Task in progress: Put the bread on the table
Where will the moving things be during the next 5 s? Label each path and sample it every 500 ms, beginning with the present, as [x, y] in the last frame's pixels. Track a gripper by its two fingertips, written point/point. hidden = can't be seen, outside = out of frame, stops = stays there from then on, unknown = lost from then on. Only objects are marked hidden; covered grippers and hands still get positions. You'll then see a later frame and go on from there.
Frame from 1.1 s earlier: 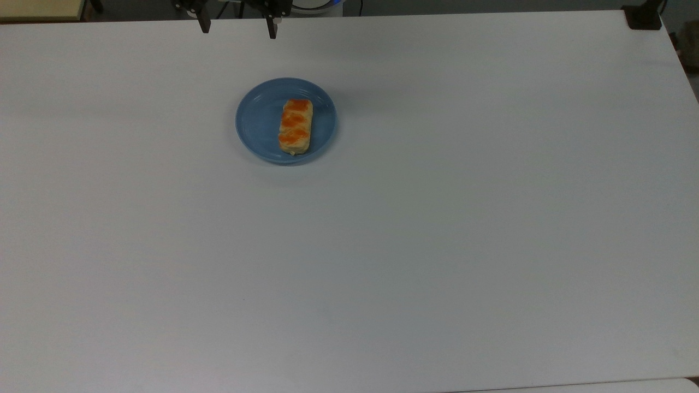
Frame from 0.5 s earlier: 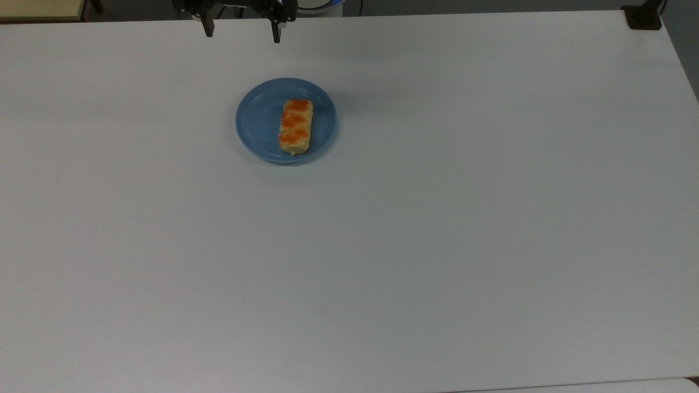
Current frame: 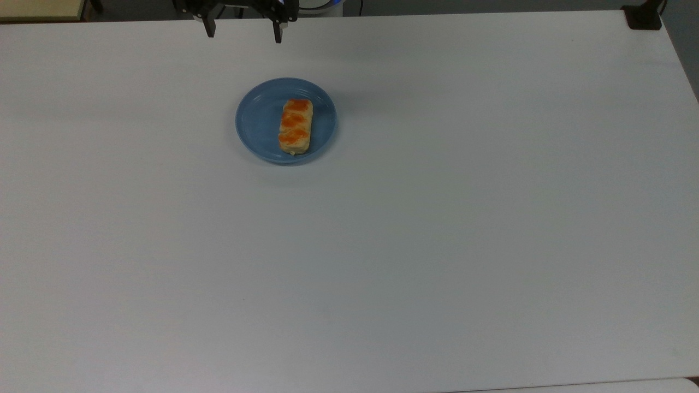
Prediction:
golden bread loaf: [296, 127] [296, 127] [296, 127] [296, 127] [296, 127] [299, 127] [293, 124] [277, 118] [271, 170] [284, 224] [288, 226]
black robot gripper: [211, 37]/[278, 43] [214, 38]/[281, 44] [234, 51]/[299, 54] [258, 75]/[315, 77] [265, 103]/[316, 107] [277, 122]/[316, 125] [278, 124]/[307, 127] [264, 114]/[288, 115] [259, 164]/[283, 165] [270, 225]/[299, 225] [262, 231]/[310, 231]

